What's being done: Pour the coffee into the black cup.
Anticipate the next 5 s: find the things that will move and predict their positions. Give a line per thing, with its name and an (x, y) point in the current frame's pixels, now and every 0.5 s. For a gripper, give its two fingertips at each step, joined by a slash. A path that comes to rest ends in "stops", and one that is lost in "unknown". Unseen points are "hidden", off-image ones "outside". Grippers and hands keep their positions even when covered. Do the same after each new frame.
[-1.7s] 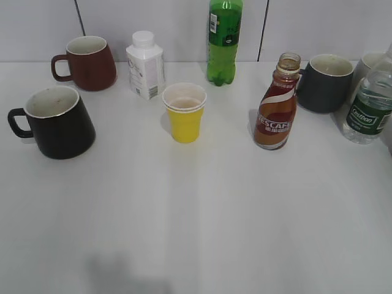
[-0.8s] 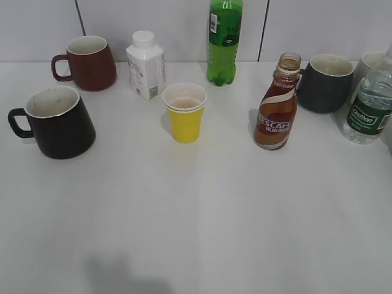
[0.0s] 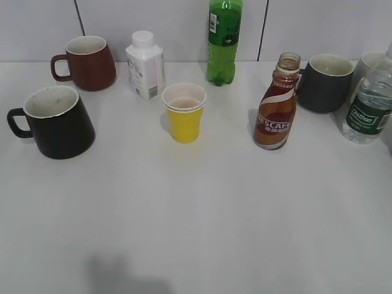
black mug with white interior: (58, 123) (58, 123) (58, 123) (58, 123) (58, 123) (58, 123) (58, 123) (61, 118) (63, 117) (65, 114) (69, 109)
robot's left gripper: outside outside outside outside/(0, 130) outside/(14, 126) outside/(20, 130) outside/(22, 122) (5, 107)/(32, 109) (12, 103)/(33, 106) (29, 98)/(46, 101) (41, 89)/(45, 90)

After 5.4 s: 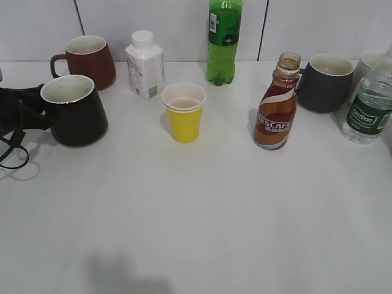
black mug with white interior: (73, 111) (83, 102) (96, 107) (108, 119) (121, 131) (124, 134) stops
robot's left gripper: (48, 91)/(51, 91) (63, 87)/(65, 88) (96, 70)/(97, 71) (122, 90)/(123, 92) (125, 97)/(126, 99) stops
robot's right gripper: outside outside outside outside outside outside (330, 90)/(373, 76) (281, 133)/(319, 124) (258, 126)/(292, 119) (252, 115)/(278, 110) (251, 111)/(277, 104)

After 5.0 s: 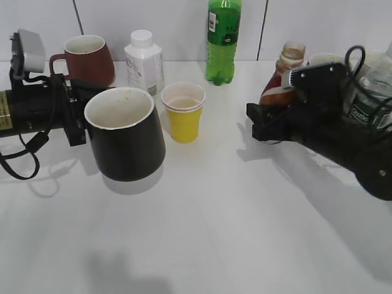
black mug with white interior: (125, 134) (160, 132) (200, 135) (219, 145) (226, 149) (226, 149) (226, 153) (225, 158) (224, 161) stops
Nescafe coffee bottle: (279, 97) (290, 52) (288, 53) (285, 55) (282, 57) (281, 60) (280, 64) (279, 66) stops
robot's left gripper: (126, 96)/(127, 98) (160, 97)/(161, 98) (202, 89)/(203, 91) (220, 97)/(221, 99) (222, 102)/(223, 104) (224, 101)/(225, 104) (224, 103)/(225, 105) (226, 106)/(227, 108) (226, 110)/(227, 112) stops
robot's right gripper: (251, 108)/(277, 101) (264, 66)/(293, 42) (260, 76)/(282, 40) (263, 77)/(278, 37) (262, 70)/(273, 28) (264, 70)/(271, 28) (266, 70)/(269, 29) stops

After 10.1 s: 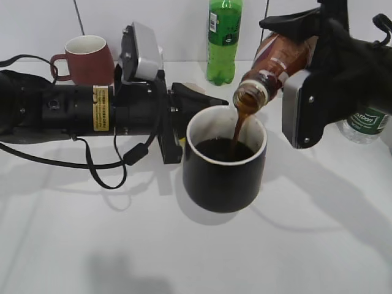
black mug with white interior: (225, 159) (219, 139) (178, 115) (135, 99) (106, 91) (83, 86) (79, 93) (75, 99) (73, 102) stops
Nescafe coffee bottle: (278, 66) (281, 50) (289, 37) (297, 32) (302, 31) (306, 30) (307, 30) (307, 29) (307, 29) (308, 29) (304, 39)
robot's left gripper: (226, 106)/(227, 109) (221, 92)/(223, 94) (171, 73)/(172, 74) (99, 66)/(101, 67) (70, 60)/(72, 61) (55, 59)/(57, 60) (48, 68)/(50, 68) (45, 86)/(47, 86) (45, 87)/(47, 87) (37, 93)/(49, 94) (18, 102)/(31, 103)
robot's right gripper: (266, 66)/(267, 25) (251, 71)/(271, 31) (249, 64)/(277, 38) (267, 44)/(299, 33) (267, 44)/(299, 33) (268, 43)/(300, 33) (268, 43)/(301, 33) (269, 43)/(301, 33) (269, 43)/(301, 33) (269, 43)/(301, 33) (270, 49)/(302, 42)

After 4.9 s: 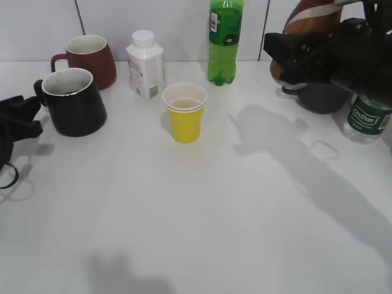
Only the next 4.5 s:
Nescafe coffee bottle: (308, 29) (292, 69) (278, 99) (274, 105) stops
robot's left gripper: (23, 102)/(36, 102) (5, 66)/(17, 68) outside/(12, 48) outside/(12, 48) outside/(12, 48) (20, 62)/(34, 64) (16, 91)/(32, 87) outside outside outside
robot's right gripper: (270, 43)/(302, 34) (259, 92)/(287, 85) (249, 109)/(274, 100) (248, 116)/(274, 108) (253, 122)/(286, 114) (269, 135)/(303, 127) (295, 126)/(332, 117) (335, 97)/(379, 90) outside outside

